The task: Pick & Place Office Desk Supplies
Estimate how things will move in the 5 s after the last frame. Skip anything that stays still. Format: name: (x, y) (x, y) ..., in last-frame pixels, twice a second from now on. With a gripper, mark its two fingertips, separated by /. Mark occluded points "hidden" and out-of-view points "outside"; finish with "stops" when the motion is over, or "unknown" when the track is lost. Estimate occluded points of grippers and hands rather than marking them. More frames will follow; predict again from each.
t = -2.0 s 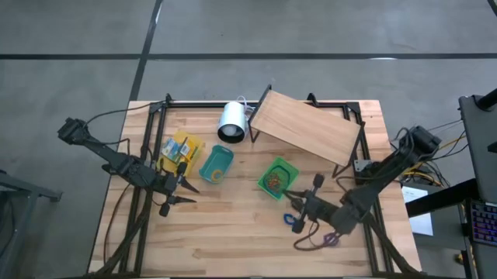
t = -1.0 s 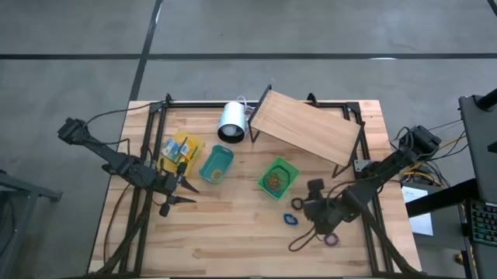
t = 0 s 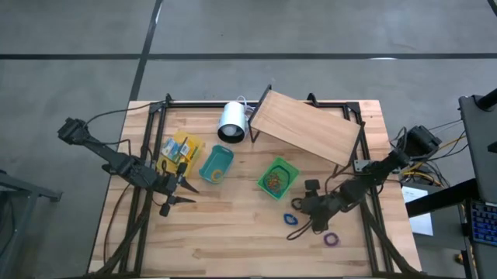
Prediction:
black hair tie: (297, 204) (296, 205) (296, 206) (294, 206) (283, 206) (259, 198) (232, 186) (216, 176) (210, 173) stops
robot's right gripper: (300, 211)/(299, 204) (298, 212)/(297, 206) (295, 211)/(294, 209) (292, 211)/(292, 210) (281, 210)/(281, 210) (256, 201)/(256, 200) (228, 186)/(228, 186) (212, 177)/(213, 176) (206, 170)/(206, 169) (211, 169)/(211, 168) (210, 172)/(213, 167)

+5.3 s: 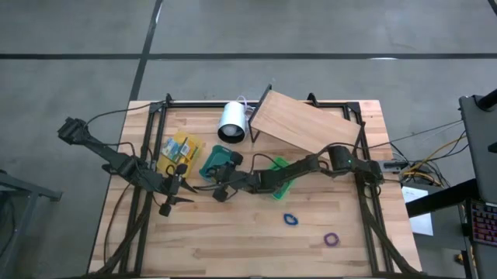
blue hair tie: (290, 219) (290, 219) (290, 219) (290, 219) (290, 219) (290, 219) (290, 219) (289, 220) (276, 218) (257, 197) (239, 174)
robot's right gripper: (210, 171)/(213, 165) (234, 189)/(236, 183) (277, 226)/(278, 220) (288, 230)/(291, 224) (288, 228)/(290, 222) (288, 224)/(290, 219) (289, 223)/(289, 221) (288, 222)/(288, 222) (274, 220)/(274, 219) (249, 210)/(249, 209) (236, 175)/(236, 174)

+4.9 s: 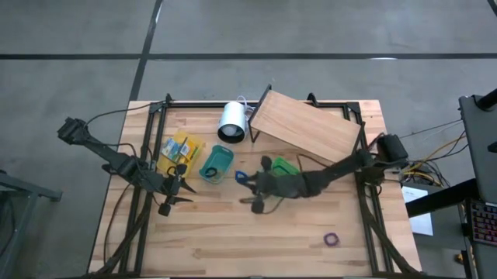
blue hair tie: (241, 177) (229, 163) (218, 164) (217, 164) stops
robot's right gripper: (238, 180)/(238, 179) (226, 164)/(226, 164) (215, 165)/(216, 165) (216, 166)/(216, 165) (214, 169)/(216, 164) (214, 170)/(216, 165) (248, 198)/(250, 192) (289, 227)/(292, 221) (316, 240)/(320, 236) (321, 252)/(326, 249) (326, 248)/(330, 244)

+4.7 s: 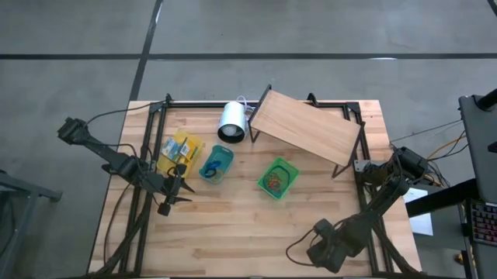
purple hair tie: hidden hidden hidden hidden hidden (291, 212) (270, 198) (246, 183) (220, 167) stops
robot's right gripper: (322, 252)/(326, 248) (326, 245)/(331, 242) (324, 246)/(328, 243) (326, 245)/(326, 244) (318, 244)/(318, 244) (289, 219)/(289, 218) (268, 201)/(268, 200) (244, 188)/(244, 187) (218, 170)/(218, 169) stops

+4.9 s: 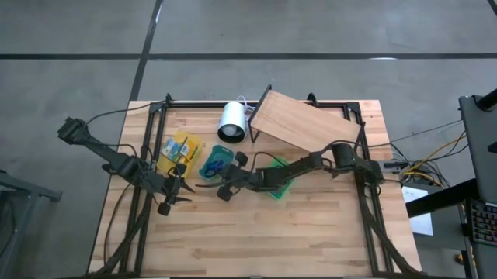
robot's right gripper: (217, 169)/(217, 169) (215, 172)/(217, 168) (214, 173)/(218, 167) (215, 167)/(219, 161) (214, 168)/(218, 161) (216, 182)/(218, 176) (236, 187)/(237, 184) (254, 189)/(254, 189) (266, 194)/(266, 193) (266, 198)/(269, 192) (269, 198)/(271, 192)

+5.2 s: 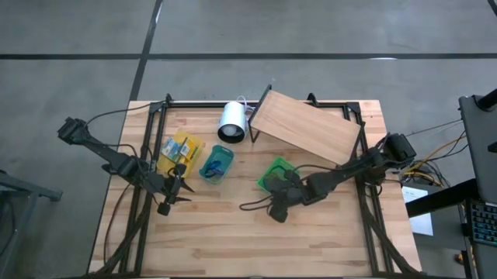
green basket with rubber bands: (278, 178) (280, 177) (276, 175) (276, 181) (283, 181) (300, 177) (316, 169) (331, 148) (341, 137) stops
robot's right gripper: (270, 199)/(272, 193) (272, 196)/(273, 193) (272, 194)/(272, 194) (275, 196)/(275, 196) (283, 199)/(283, 199) (301, 196)/(302, 196) (317, 189)/(317, 188) (333, 167)/(333, 167) (341, 154)/(342, 154) stops

